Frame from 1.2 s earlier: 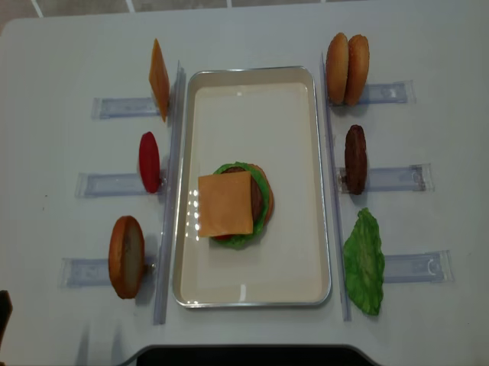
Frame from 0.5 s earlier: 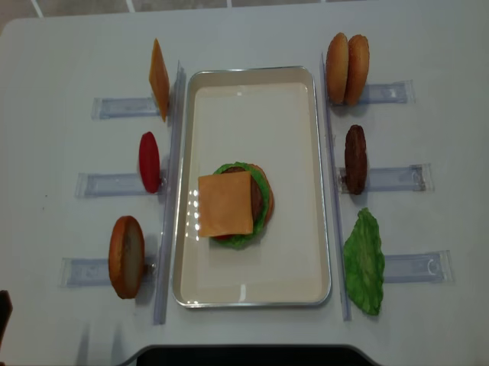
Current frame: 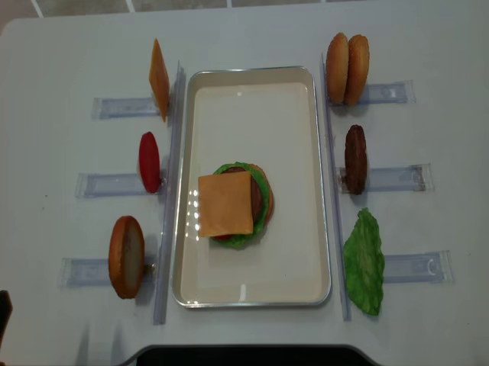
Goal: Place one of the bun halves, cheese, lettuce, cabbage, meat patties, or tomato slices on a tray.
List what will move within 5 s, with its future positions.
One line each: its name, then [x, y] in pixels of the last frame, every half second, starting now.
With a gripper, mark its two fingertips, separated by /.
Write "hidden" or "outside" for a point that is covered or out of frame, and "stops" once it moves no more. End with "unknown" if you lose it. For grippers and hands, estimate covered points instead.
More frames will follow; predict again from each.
sesame top bun half: [338, 69] [338, 69] [338, 69] [338, 69] [338, 69] [338, 69] [338, 69] [337, 68] [327, 83] [303, 119] [264, 165]
black robot gripper: outside outside outside [418, 35]/[444, 32] [335, 47]/[363, 43] [322, 55]/[351, 50] [320, 65]/[352, 57] [321, 71]/[348, 64] [317, 86]/[337, 81] [294, 122]/[314, 116] [254, 175]/[277, 171]

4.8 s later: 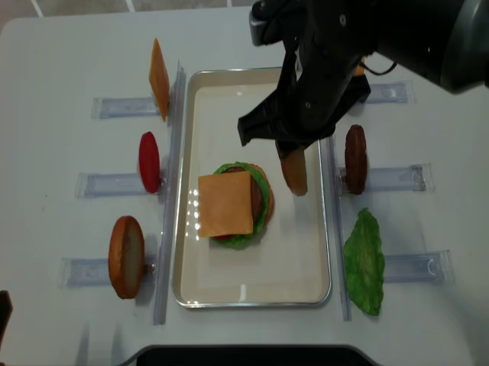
sesame top bun half: [291, 153] [226, 178] [191, 177] [211, 187] [213, 193] [216, 190] [225, 192] [229, 194] stops
black robot gripper: [281, 156]/[303, 149] [217, 190]/[240, 189] [187, 178]/[209, 178] [209, 188]/[229, 187] [211, 193]/[231, 192] [214, 189]/[234, 189] [239, 147]/[264, 147] [303, 88]/[335, 81] [453, 76]/[467, 71] outside outside

